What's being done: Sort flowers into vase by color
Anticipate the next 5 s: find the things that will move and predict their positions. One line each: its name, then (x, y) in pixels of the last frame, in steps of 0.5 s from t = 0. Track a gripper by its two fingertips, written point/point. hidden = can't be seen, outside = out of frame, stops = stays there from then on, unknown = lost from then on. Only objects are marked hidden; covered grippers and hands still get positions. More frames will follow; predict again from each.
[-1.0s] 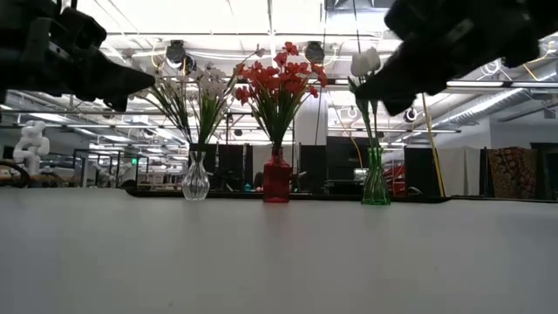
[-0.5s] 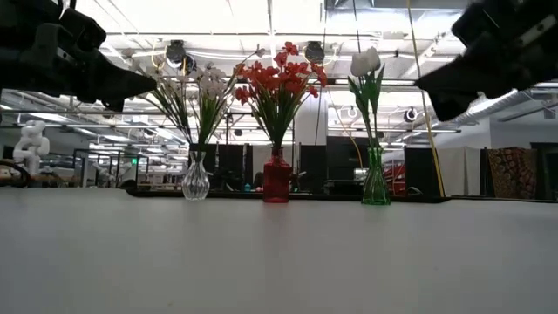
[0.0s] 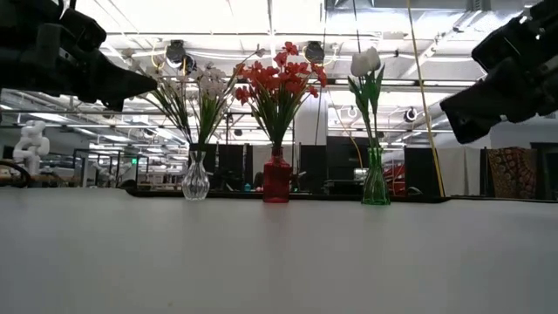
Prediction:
robot's left gripper: (156, 87)/(156, 86) (154, 84)/(154, 84) (155, 77)/(154, 77) (154, 84)/(153, 84) (153, 77)/(153, 77) (152, 81)/(152, 81) (152, 77)/(152, 77) (139, 70)/(139, 70) stops
robot's right gripper: (440, 104)/(440, 104) (450, 73)/(449, 73) (450, 50)/(450, 50) (440, 75)/(440, 75) (441, 61)/(441, 61) (443, 73)/(442, 73) (437, 81)/(437, 81) stops

